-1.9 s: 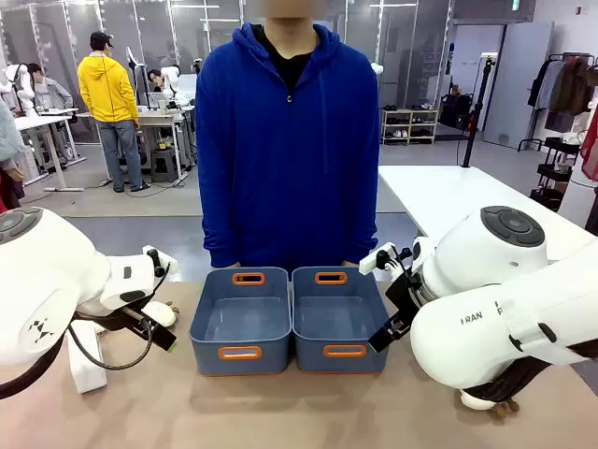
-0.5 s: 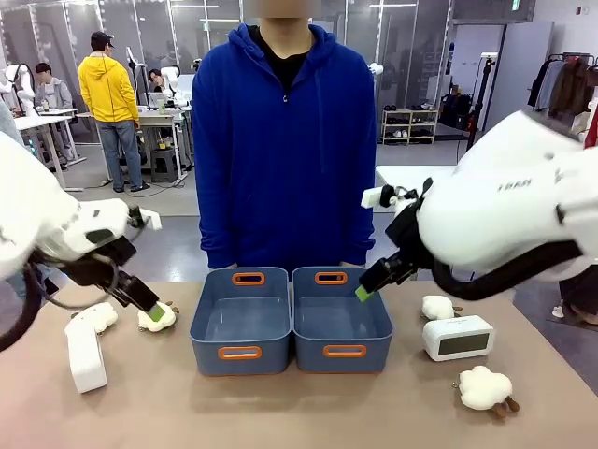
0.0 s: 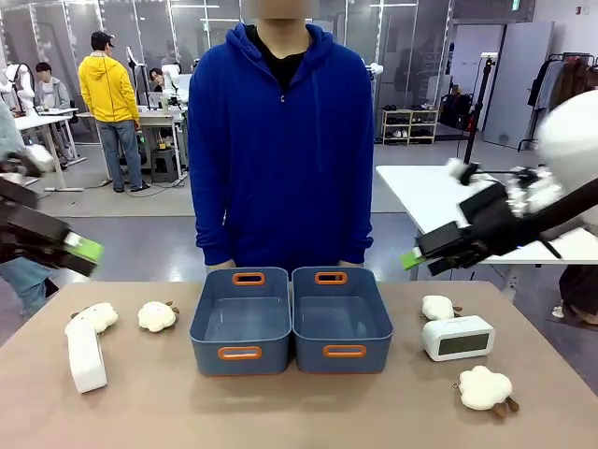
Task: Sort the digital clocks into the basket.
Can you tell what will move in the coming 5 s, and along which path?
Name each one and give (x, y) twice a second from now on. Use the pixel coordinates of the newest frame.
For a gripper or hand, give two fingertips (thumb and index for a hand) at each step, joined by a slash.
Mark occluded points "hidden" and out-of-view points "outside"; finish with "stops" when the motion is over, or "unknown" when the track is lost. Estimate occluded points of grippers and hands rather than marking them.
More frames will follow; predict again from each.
white plush sheep: (158, 316) (158, 316) (159, 318) (168, 277) (276, 277) (340, 307) (334, 315) stops
hand on the left: (231, 280)/(221, 292) (197, 262)/(197, 278) (182, 310)/(163, 324) (181, 267)/(163, 284) (277, 267)/(268, 288) (341, 296)/(336, 315) (323, 256)/(320, 267) (258, 281)/(252, 293) (257, 283)/(250, 295) (276, 278)/(268, 290) (286, 271)/(280, 282)
hand on the right: (340, 278)/(349, 290) (338, 276)/(347, 288) (338, 275)/(347, 287) (350, 274)/(358, 286) (365, 272)/(372, 282) (365, 265)/(371, 274) (358, 259)/(362, 269) (360, 257)/(365, 268) (365, 264)/(372, 273) (379, 274)/(385, 282) (392, 277)/(399, 286)
robot's left gripper: (97, 254)/(94, 269) outside outside stops
robot's right gripper: (431, 273)/(406, 264) (521, 261)/(506, 230) outside/(591, 228) outside/(595, 230) outside/(594, 230) outside/(594, 230) (573, 239)/(552, 222) (487, 232)/(476, 251) (466, 273)/(475, 303) (454, 307)/(466, 336) (447, 313)/(458, 342)

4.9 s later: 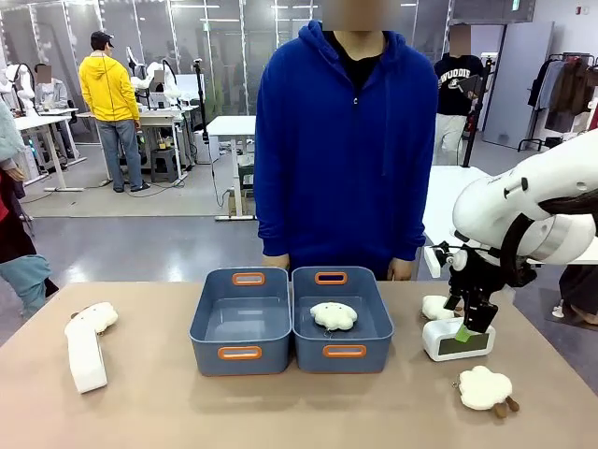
white digital clock: (458, 339) (458, 339) (459, 338) (496, 316) (552, 286) (565, 283) (579, 280) (542, 274) (429, 264) (317, 254) (272, 287)
white plush sheep: (440, 308) (440, 308) (434, 307) (404, 288) (364, 266) (353, 282) (341, 298) (334, 308) stops
hand on the left: (286, 272)/(279, 283) (287, 268)/(281, 278) (285, 264)/(280, 273) (275, 263)/(269, 273) (266, 264)/(260, 274) outside outside outside outside (267, 264)/(261, 275) (246, 264)/(240, 276)
hand on the right: (389, 277)/(395, 285) (403, 279)/(413, 290) (411, 288)/(425, 297) (391, 279)/(406, 286) (360, 246)/(375, 261) (358, 245)/(369, 258) (355, 244)/(363, 254) (358, 249)/(363, 259) (368, 265)/(375, 274) (378, 281)/(386, 290) outside
robot's right gripper: (449, 312)/(460, 341) (441, 334)/(446, 349) (442, 341)/(443, 344) (452, 315)/(456, 330) (561, 262)/(567, 277) (580, 256)/(585, 269) (578, 259)/(582, 272) (561, 252)/(564, 266) (458, 244)/(456, 262) (301, 237)/(296, 257) (242, 272)/(238, 290)

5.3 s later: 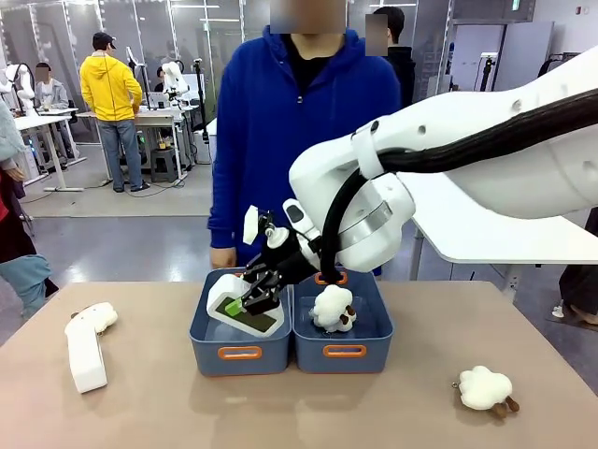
white digital clock: (245, 307) (241, 321) (238, 337) stops
white plush sheep: (334, 308) (334, 308) (334, 308) (334, 312) (337, 316) (339, 320) (341, 325) (342, 330) (343, 335) stops
white plush sheep: (93, 319) (93, 319) (95, 319) (110, 313) (144, 295) (179, 276) (218, 265) (273, 287) (329, 309) (354, 305) (364, 305)
hand on the left: (234, 265)/(227, 276) (166, 269)/(157, 277) (121, 302)/(84, 313) (133, 312)/(107, 324) (164, 290)/(141, 305) (195, 267)/(175, 286) (231, 256)/(213, 275) (291, 284)/(271, 299) (350, 313)/(328, 323) (348, 273)/(332, 292) (277, 269)/(269, 283)
hand on the right: outside outside outside outside outside outside (366, 274)/(375, 283) (367, 271)/(375, 280) (368, 267)/(375, 277) (359, 264)/(365, 274) (356, 264)/(363, 275)
robot's right gripper: (229, 291)/(226, 309) (225, 307)/(222, 326) (231, 298)/(226, 329) (234, 293)/(228, 324) (234, 294)/(228, 325) (233, 293)/(227, 324) (298, 252)/(286, 275) (397, 266)/(378, 280) (397, 266)/(378, 280) (397, 266)/(378, 280) (413, 274)/(393, 286)

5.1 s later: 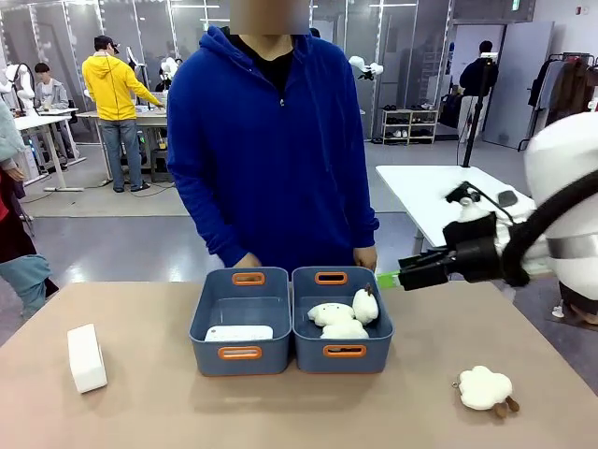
white digital clock: (87, 358) (87, 358) (87, 358) (87, 358) (87, 358) (83, 359) (80, 356) (65, 319) (81, 284) (147, 263) (205, 262)
white plush sheep: (487, 390) (487, 390) (487, 390) (487, 390) (485, 387) (461, 360) (423, 322) (380, 274) (346, 289) (336, 313) (336, 312)
hand on the left: (260, 271)/(253, 283) outside (275, 272)/(268, 283) (278, 264)/(272, 274) (278, 257)/(273, 267) (270, 261)/(265, 271) (260, 272)/(253, 283) outside outside outside outside
hand on the right: (356, 265)/(363, 276) (365, 268)/(373, 281) (375, 269)/(386, 280) (423, 304)/(443, 316) (452, 346)/(473, 362) (439, 343)/(458, 356) (416, 316)/(435, 326) (378, 267)/(394, 279) (341, 280)/(353, 294) (368, 273)/(380, 279) outside
robot's left gripper: outside (41, 239)/(9, 275) (83, 278)/(37, 310) (97, 321)/(45, 345) (106, 342)/(56, 361) (88, 367)/(77, 371) (89, 369)/(76, 374) (86, 324)/(61, 332) (81, 295)/(61, 299) (165, 274)/(153, 272) (219, 268)/(202, 269)

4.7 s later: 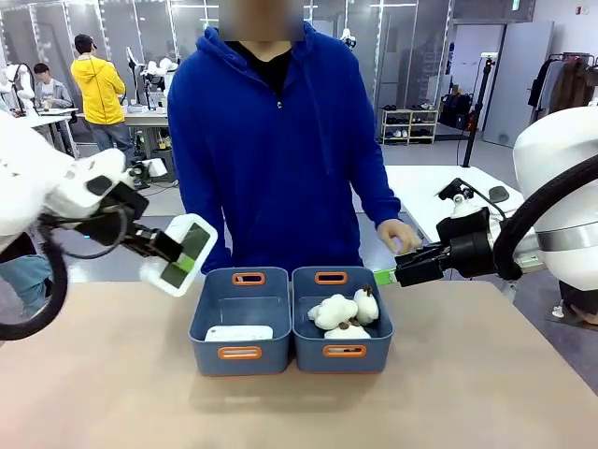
white digital clock: (179, 254) (221, 268) (223, 280) (226, 292) (230, 303) stops
hand on the left: outside outside outside (260, 276)/(252, 287) (265, 275)/(257, 286) outside outside outside (223, 285)/(215, 296) outside outside
hand on the right: (394, 252)/(406, 253) outside outside (377, 273)/(384, 284) (384, 274)/(391, 285) (371, 276)/(377, 286) (343, 278)/(351, 287) (327, 279)/(335, 288) outside (371, 285)/(377, 295) (371, 285)/(377, 295)
robot's left gripper: (192, 266)/(178, 263) (234, 273)/(217, 276) (238, 291)/(220, 292) (241, 296)/(211, 299) (239, 286)/(204, 291) (239, 290)/(205, 294) (239, 290)/(205, 294) (235, 270)/(202, 278) (164, 234)/(141, 255) (79, 227)/(71, 262) (8, 233)/outside
robot's right gripper: (396, 265)/(377, 278) (396, 265)/(377, 278) (396, 265)/(377, 278) (396, 265)/(377, 278) (396, 265)/(377, 278) (396, 265)/(377, 278) (396, 265)/(377, 278) (396, 265)/(377, 278) (400, 255)/(380, 263) (483, 249)/(466, 219) (574, 279)/(558, 235)

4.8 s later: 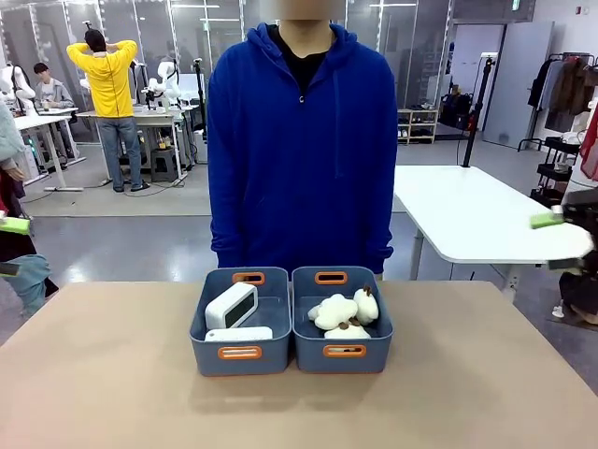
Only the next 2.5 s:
robot's left gripper: (26, 231)/(18, 270) (7, 230)/outside stops
robot's right gripper: (549, 269)/(535, 227) (574, 278)/(558, 235) stops

